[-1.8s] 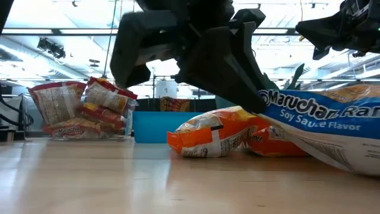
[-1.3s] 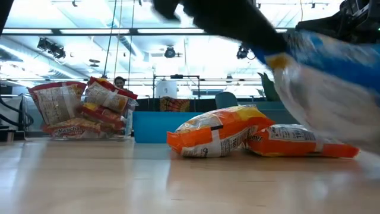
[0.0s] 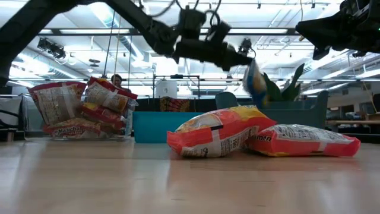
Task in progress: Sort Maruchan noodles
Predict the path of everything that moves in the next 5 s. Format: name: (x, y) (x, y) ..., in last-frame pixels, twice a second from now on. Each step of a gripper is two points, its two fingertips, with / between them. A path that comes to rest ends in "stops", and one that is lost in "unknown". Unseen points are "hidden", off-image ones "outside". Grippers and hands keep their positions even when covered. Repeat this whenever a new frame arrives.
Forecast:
blue soy sauce ramen packet: (255, 86) (250, 99) (257, 97) (260, 105) stops
orange ramen packet: (218, 133) (218, 133) (218, 133) (218, 133) (218, 133) (218, 133) (218, 133) (218, 133) (200, 134) (182, 117) (172, 92)
robot's left gripper: (252, 57)/(252, 57) (254, 73)/(255, 74) (259, 72)/(260, 73) (234, 89)/(235, 90) (214, 82)/(209, 77) (197, 102)/(190, 98) (244, 88)/(238, 88) (275, 96)/(271, 101) (246, 131)/(240, 138) (215, 118)/(215, 118) (193, 64)/(193, 64)

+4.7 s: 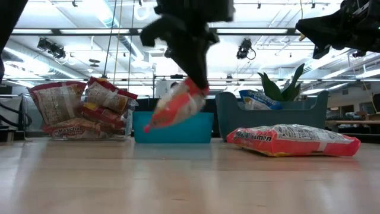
orange ramen packet: (178, 105) (167, 83) (165, 109) (164, 112) hidden hidden hidden hidden hidden hidden hidden
orange ramen packet: (293, 140) (293, 140) (293, 140) (293, 140) (293, 140) (293, 140) (293, 140) (295, 140) (297, 139) (284, 129) (222, 97)
robot's left gripper: (206, 91)/(206, 92) (187, 68)/(187, 68) (180, 99)/(180, 99) (184, 103)/(184, 103) (207, 85)/(204, 86) (237, 84)/(234, 86) (236, 128)/(235, 131) (231, 141)/(230, 145) (237, 138)/(237, 141) (241, 113)/(241, 113) (210, 56)/(210, 56)

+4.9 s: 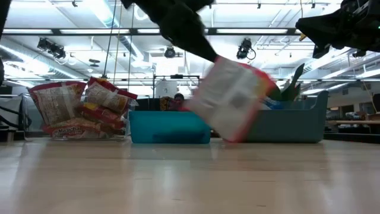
orange ramen packet: (230, 98) (189, 95) (171, 98) (172, 105) (175, 112) (178, 118) stops
robot's left gripper: (223, 64)/(223, 64) (177, 45)/(177, 45) (171, 75)/(171, 75) (176, 92)/(175, 92) (187, 106)/(187, 106) (180, 84)/(180, 84) (161, 52)/(162, 49) (135, 33)/(134, 30) (111, 34)/(110, 31) (100, 38)/(99, 37) (100, 38)/(100, 37)
robot's right gripper: (298, 22)/(297, 24) (298, 22)/(297, 24) (299, 21)/(297, 24) (299, 21)/(297, 24) (299, 21)/(297, 24) (299, 22)/(297, 24) (298, 22)/(297, 24) (299, 20)/(297, 22) (316, 0)/(312, 4) (309, 8)/(306, 12) (309, 9)/(306, 12)

